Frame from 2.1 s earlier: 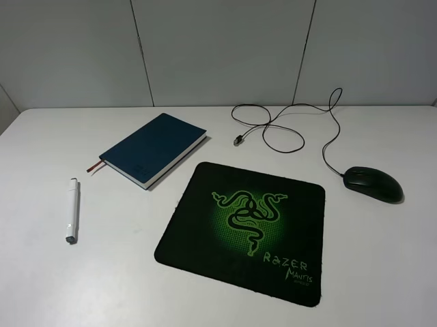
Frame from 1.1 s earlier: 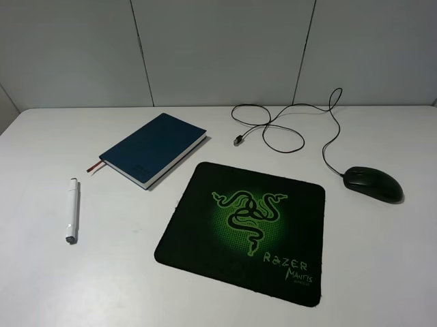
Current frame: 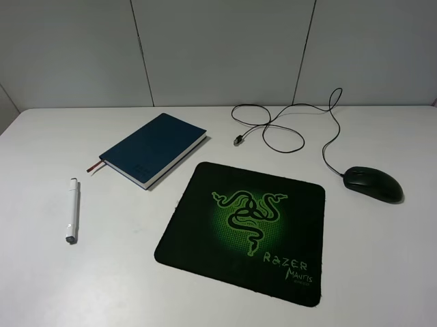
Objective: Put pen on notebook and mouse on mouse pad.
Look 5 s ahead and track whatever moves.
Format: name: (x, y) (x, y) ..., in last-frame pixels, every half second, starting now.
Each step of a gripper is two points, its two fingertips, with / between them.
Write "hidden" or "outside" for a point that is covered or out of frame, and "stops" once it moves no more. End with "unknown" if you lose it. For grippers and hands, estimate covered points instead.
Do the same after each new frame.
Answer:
white marker pen: (72, 211) (72, 211) (72, 211) (72, 211) (72, 211) (72, 211) (69, 212) (63, 213) (48, 205) (31, 174) (51, 138)
left gripper: outside outside (0, 199)/(48, 189) (15, 210)/(69, 200) (28, 221)/(87, 210) (35, 224)/(88, 212) (48, 220)/(75, 215) (52, 220)/(69, 217) (42, 212)/(55, 209) (24, 180)/(39, 178) (44, 143)/(58, 144)

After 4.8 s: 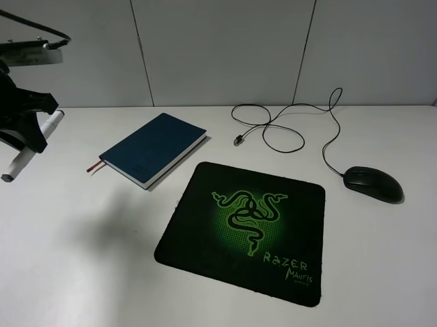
white marker pen: (33, 145) (78, 128) (108, 118) (133, 133) (137, 135) (139, 142) (141, 146) stops
left gripper: (26, 151)/(41, 151) (72, 132)/(83, 134) (102, 121)/(111, 124) (127, 135)/(135, 138) (131, 137)/(139, 140) (126, 135)/(149, 142) (119, 129)/(156, 140) (102, 100)/(143, 113) (72, 55)/(122, 69) outside outside

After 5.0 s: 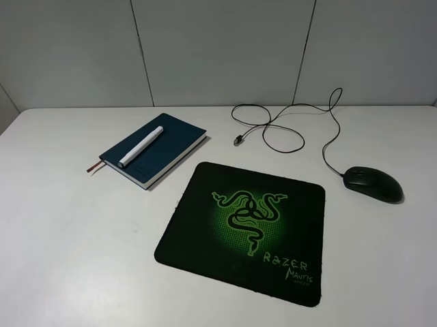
right gripper: outside outside outside outside outside outside outside (402, 160)/(417, 136) (359, 137)/(370, 115) (365, 155)/(370, 132) (370, 170)/(374, 146)

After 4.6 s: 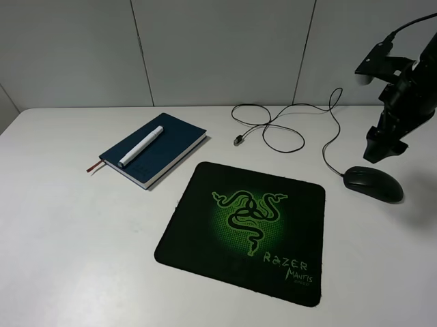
black wired mouse: (374, 185) (374, 185) (374, 185) (374, 185) (374, 185) (374, 182) (376, 179) (356, 173) (315, 180) (276, 197) (260, 212)
right gripper: (369, 161)/(373, 137) (370, 173)/(374, 148) (372, 185)/(376, 159) (373, 196)/(378, 170) (370, 200)/(376, 173) (369, 196)/(376, 174) (371, 192)/(377, 171) (349, 188)/(357, 166) (305, 196)/(316, 173) (261, 214)/(276, 189) (244, 228)/(260, 203)

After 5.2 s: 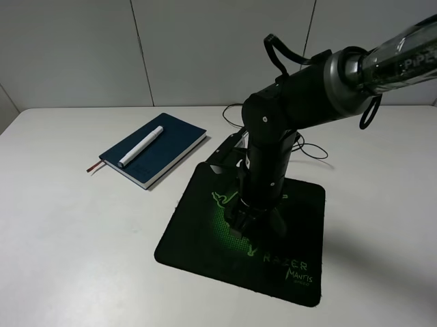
right gripper: (238, 234)/(255, 209) (239, 229)/(257, 203) (240, 225)/(259, 197) (240, 221)/(260, 190) (278, 206)/(285, 176) (319, 186)/(336, 156) (401, 195)/(429, 172) outside outside outside outside

